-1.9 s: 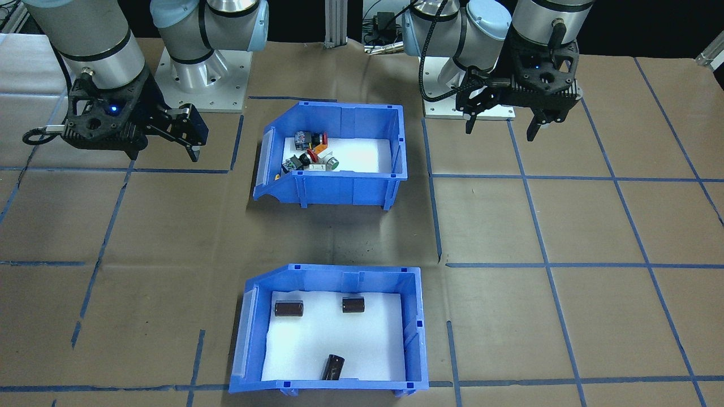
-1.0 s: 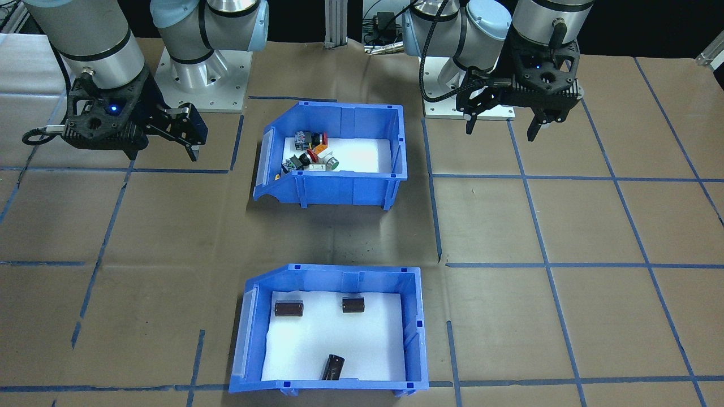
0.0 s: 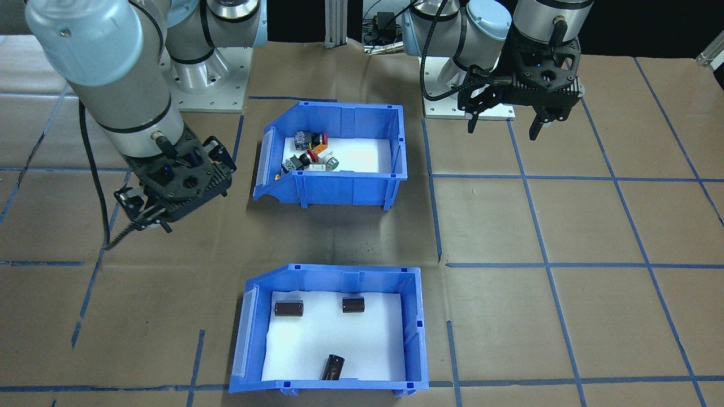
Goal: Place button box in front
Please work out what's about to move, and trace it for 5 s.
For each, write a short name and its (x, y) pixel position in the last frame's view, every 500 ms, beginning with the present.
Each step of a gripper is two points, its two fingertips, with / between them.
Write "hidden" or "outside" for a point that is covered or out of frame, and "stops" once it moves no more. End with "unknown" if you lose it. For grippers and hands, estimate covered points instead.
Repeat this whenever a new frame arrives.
blue bin with buttons: (333, 156) (333, 156) (333, 156) (333, 156) (333, 156) (333, 156) (333, 156) (330, 159) (324, 167) (319, 182) (320, 237)
blue bin with black capacitors: (331, 329) (331, 329) (331, 329) (331, 329) (331, 329) (313, 332) (287, 336) (237, 342) (156, 350) (86, 350) (88, 301)
left gripper: (169, 231)/(224, 193) (257, 267)/(282, 238) (324, 295)/(327, 271) (337, 302)/(339, 276) (350, 309)/(351, 282) (335, 307)/(337, 281) (309, 302)/(313, 277) (251, 302)/(259, 277) (151, 309)/(164, 284) (66, 307)/(83, 283) (68, 257)/(84, 237)
right gripper: (471, 132)/(532, 140) (467, 136)/(524, 127) (457, 137)/(504, 116) (427, 129)/(456, 109) (398, 121)/(409, 101) (375, 120)/(379, 103) (354, 123)/(358, 107) (342, 128)/(344, 113) (340, 136)/(342, 121) (338, 151)/(341, 135) (340, 202)/(342, 184)

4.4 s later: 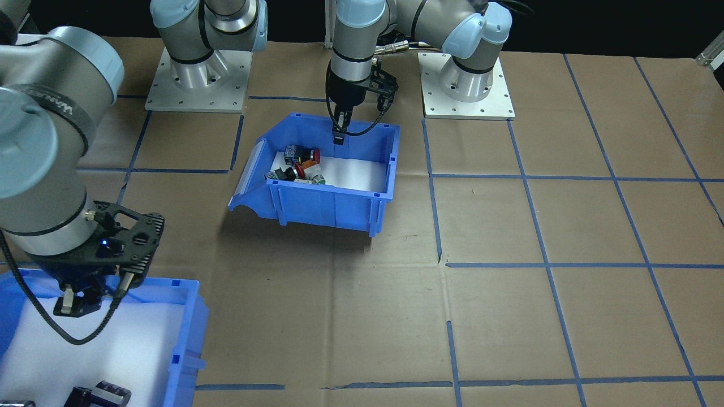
blue bin with buttons: (319, 174) (320, 229) (321, 284) (323, 331) (327, 333) (330, 331) (332, 326) stops
blue bin with black capacitors: (86, 357) (88, 308) (89, 259) (91, 217) (94, 216) (100, 209) (112, 194) (134, 181) (160, 169) (188, 163) (218, 165)
left gripper: (66, 314)/(83, 289) (68, 264)/(84, 243) (70, 214)/(85, 198) (73, 171)/(87, 158) (78, 169)/(91, 157) (87, 162)/(99, 150) (99, 148)/(110, 137) (127, 136)/(136, 126) (162, 126)/(169, 116) (195, 121)/(201, 111) (229, 125)/(233, 112)
right gripper: (338, 144)/(340, 128) (340, 195)/(342, 177) (341, 246)/(344, 227) (343, 290)/(346, 270) (347, 295)/(350, 274) (350, 296)/(354, 274) (352, 292)/(355, 270) (370, 266)/(382, 243) (395, 232)/(419, 205) (420, 190)/(458, 170) (446, 136)/(499, 136)

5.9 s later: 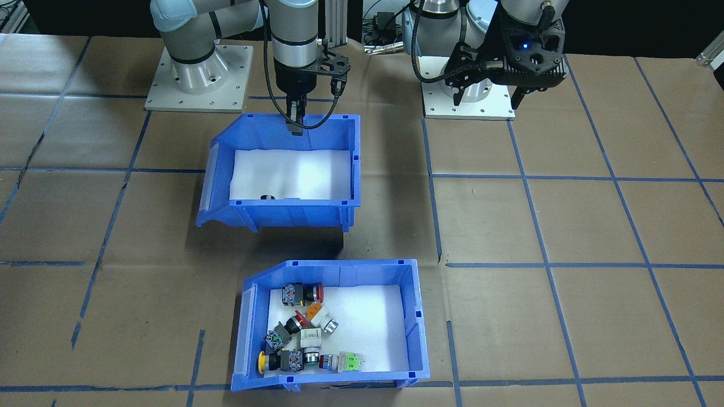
blue bin with black capacitors: (283, 172) (295, 174) (300, 176) stops
left gripper: (296, 135)/(297, 121) (308, 138)/(309, 125) (312, 142)/(314, 127) (311, 145)/(313, 127) (300, 137)/(304, 118) (270, 136)/(284, 116) (226, 152)/(259, 131) (181, 168)/(233, 146) (150, 179)/(215, 162) (136, 182)/(204, 173) (129, 182)/(194, 179)
right gripper: (456, 105)/(514, 109) (457, 118)/(515, 123) (457, 124)/(516, 129) (457, 124)/(516, 130) (456, 125)/(515, 131) stops

